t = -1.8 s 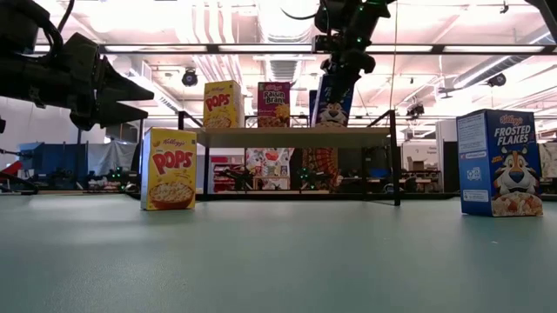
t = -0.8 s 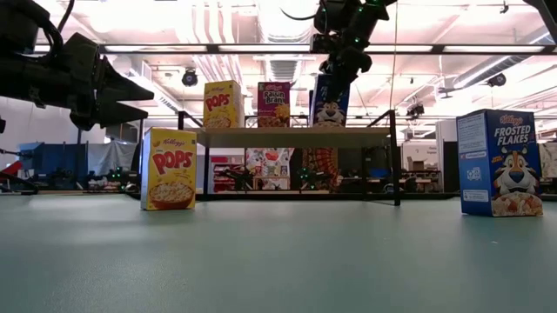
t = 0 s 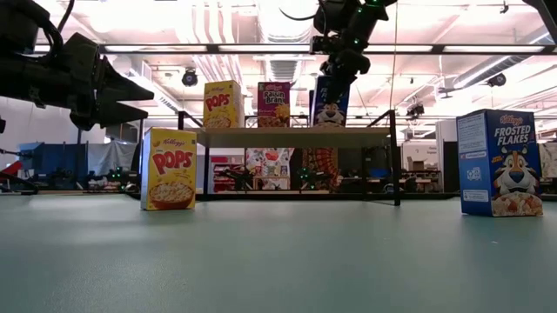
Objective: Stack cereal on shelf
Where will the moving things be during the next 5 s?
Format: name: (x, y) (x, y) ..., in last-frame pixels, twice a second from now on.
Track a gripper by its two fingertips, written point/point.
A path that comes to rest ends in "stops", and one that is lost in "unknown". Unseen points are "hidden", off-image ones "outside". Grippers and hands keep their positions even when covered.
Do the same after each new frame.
robot's right gripper: (324, 99)/(322, 98) (326, 99)/(323, 99) (325, 98)/(321, 98) (325, 98)/(320, 97) (322, 85)/(319, 83) (329, 67)/(327, 68) (350, 53)/(348, 62) (393, 53)/(387, 71) (457, 49)/(437, 73) (519, 101)/(468, 111) (517, 130)/(458, 137)

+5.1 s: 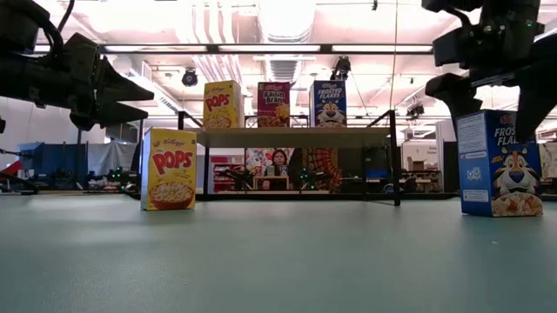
blue Frosted Flakes box: (499, 163) (497, 163) (449, 140) (402, 117) (354, 94) (348, 91) (344, 94) (339, 97) (336, 99) stops
robot's right gripper: (513, 131)/(455, 138) (483, 131)/(457, 134) (432, 68)/(415, 74) (368, 46)/(360, 49) (343, 70)/(338, 72) (337, 74)/(333, 78) (333, 77)/(329, 80) (326, 82)/(323, 85) stops

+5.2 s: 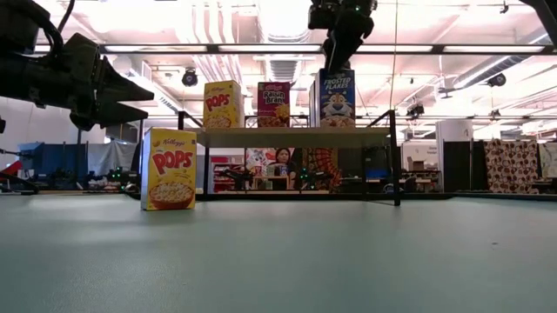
purple Raisin Bran box: hidden hidden hidden hidden hidden hidden hidden hidden (553, 126) (485, 120) (373, 109)
robot's right gripper: (327, 71)/(322, 77) (334, 44)/(330, 51) (367, 28)/(356, 53) outside/(388, 34) outside outside outside outside outside (474, 24)/(445, 44) (350, 55)/(339, 64)

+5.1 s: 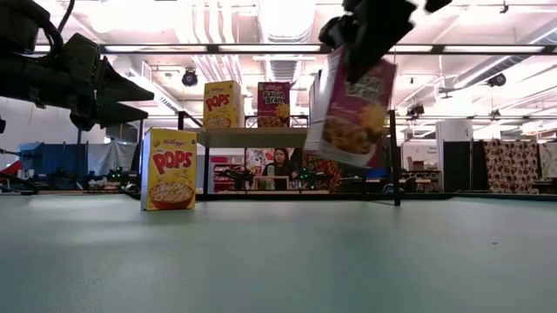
purple Raisin Bran box: (351, 107) (333, 87) (317, 70) (300, 62) (289, 69) (288, 84) (286, 92) (284, 94) (282, 96) stops
robot's right gripper: (339, 63)/(329, 70) (316, 61)/(308, 67) (313, 27)/(306, 35) (302, 33)/(296, 37) (287, 46)/(283, 47) (287, 61)/(284, 63) (285, 72)/(282, 74) (282, 75)/(279, 77) (279, 75)/(276, 77) (277, 71)/(275, 75) (280, 61)/(279, 68)

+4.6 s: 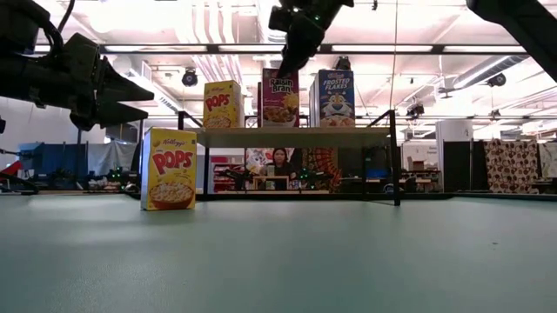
robot's right gripper: (277, 71)/(276, 76) (282, 57)/(281, 64) (318, 26)/(312, 38) (355, 19)/(340, 32) (391, 32)/(372, 44) (413, 47)/(393, 53) (422, 72)/(404, 69) (426, 79)/(409, 75) stops

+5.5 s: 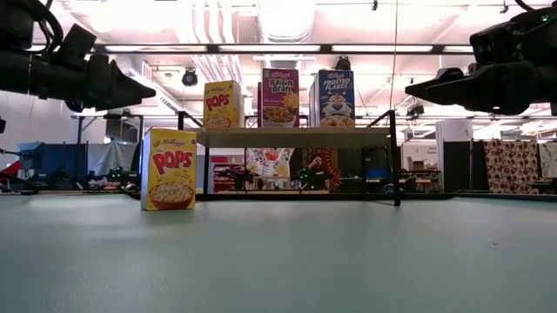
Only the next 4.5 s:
yellow Corn Pops box: (169, 169) (169, 169) (169, 169) (169, 169) (169, 169) (169, 169) (169, 169) (170, 169) (171, 168) (180, 162)
robot's left gripper: (140, 100)/(153, 94) (143, 92)/(156, 80) (154, 70)/(171, 56) (158, 97)/(185, 82) (151, 115)/(180, 103) (160, 141)/(184, 136) (161, 156)/(185, 154) (169, 159)/(183, 158) (171, 158)/(184, 157) (178, 156)/(189, 154)

